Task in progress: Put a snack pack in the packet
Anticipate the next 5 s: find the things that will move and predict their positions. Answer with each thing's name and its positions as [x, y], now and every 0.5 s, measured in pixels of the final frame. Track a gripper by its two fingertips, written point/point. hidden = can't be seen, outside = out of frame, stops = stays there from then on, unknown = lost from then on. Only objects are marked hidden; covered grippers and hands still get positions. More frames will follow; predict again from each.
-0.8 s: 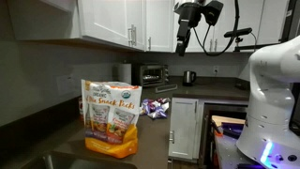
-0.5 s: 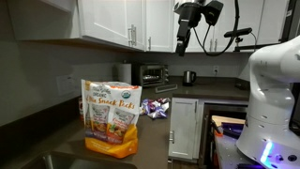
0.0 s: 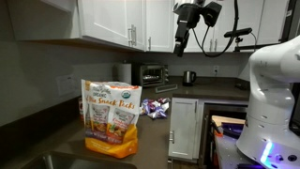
gripper: [179, 57]/[176, 54] [163, 67]/[158, 67] [150, 86]/[144, 91] [142, 99]/[137, 107] [138, 101]/[134, 110] [133, 102]/[131, 112] [128, 110]/[126, 119] [126, 115]/[125, 119] [127, 114]/[127, 114] [139, 103]/[138, 104] [142, 82]/[142, 82]

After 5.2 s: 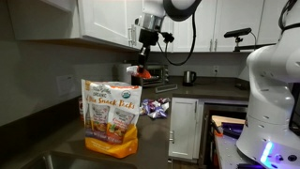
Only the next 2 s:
orange and white snack pack: [139, 72] [131, 61] [120, 64] [113, 73] hidden
gripper: [141, 72]/[141, 72] [134, 60]/[133, 60] [123, 63]/[122, 63] [116, 75]/[116, 75] [119, 76]/[116, 79]

